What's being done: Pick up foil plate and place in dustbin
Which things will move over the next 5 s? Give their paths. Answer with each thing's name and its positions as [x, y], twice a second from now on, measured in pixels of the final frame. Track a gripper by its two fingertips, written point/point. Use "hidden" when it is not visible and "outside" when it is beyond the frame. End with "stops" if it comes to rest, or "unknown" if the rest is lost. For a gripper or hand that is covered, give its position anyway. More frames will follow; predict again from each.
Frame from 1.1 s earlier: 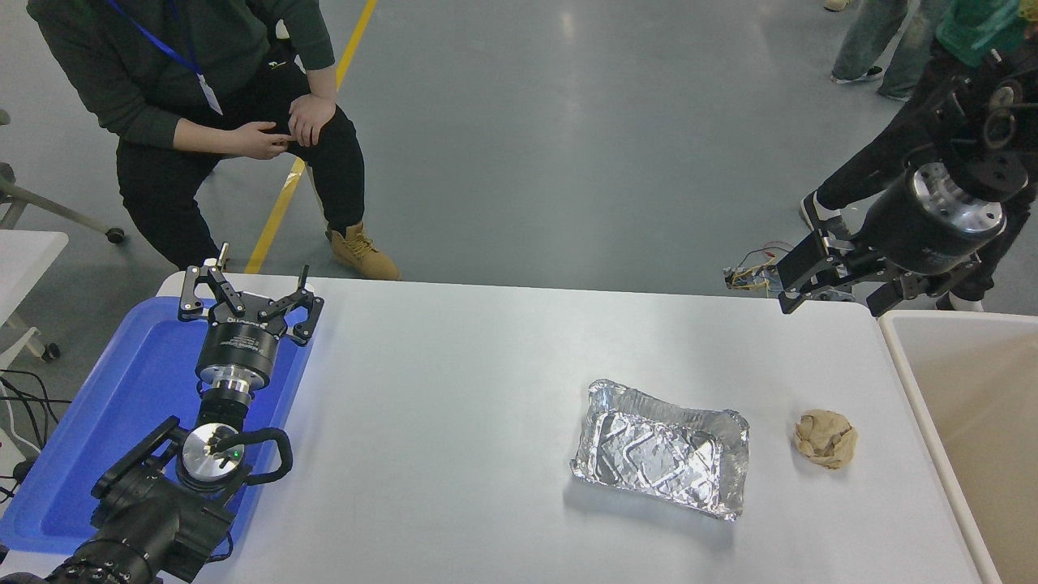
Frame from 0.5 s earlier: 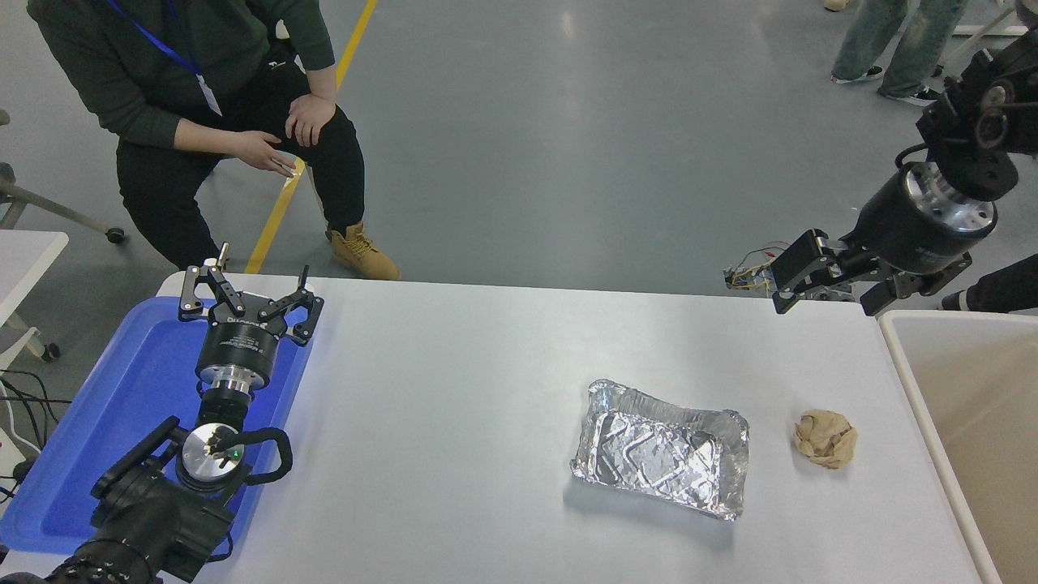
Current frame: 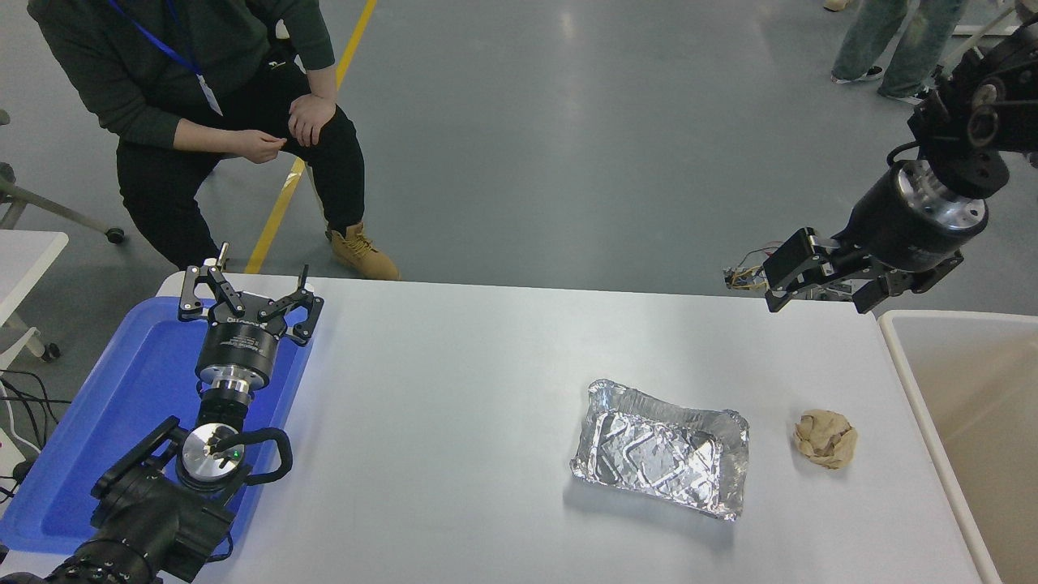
aluminium foil plate: [662, 451] [662, 451] [662, 451] [662, 451] [662, 451] [662, 451] [662, 451] [662, 451] [667, 453] [685, 434] [713, 369]
robot's right gripper: [776, 301]/[858, 303] [767, 299]/[846, 301] [776, 291]/[855, 297] [801, 327]/[880, 338] [761, 410]/[831, 427] [739, 443]/[803, 461] [715, 457]/[772, 474] [725, 472]/[738, 476] [736, 475]/[736, 475] [756, 449]/[756, 449] [783, 362]/[783, 362]

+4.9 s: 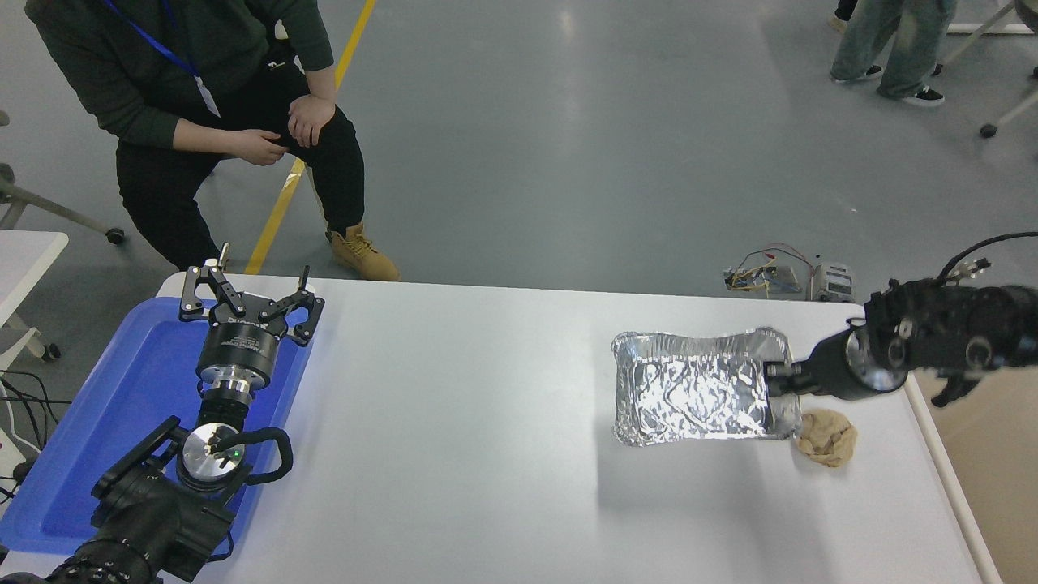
aluminium foil plate: [706, 388] [741, 293] [760, 255] [781, 243] [871, 231] [972, 272] [1018, 364] [1011, 418] [1002, 435] hidden hidden
black office chair: hidden hidden hidden hidden hidden hidden hidden hidden [1012, 145] [914, 103] [776, 73]
robot's right gripper: [778, 381]/[778, 381] [818, 299]/[818, 299] [848, 254]/[848, 254] [863, 245]/[863, 245] [978, 239]/[978, 239] outside outside outside outside outside [1007, 268]/outside

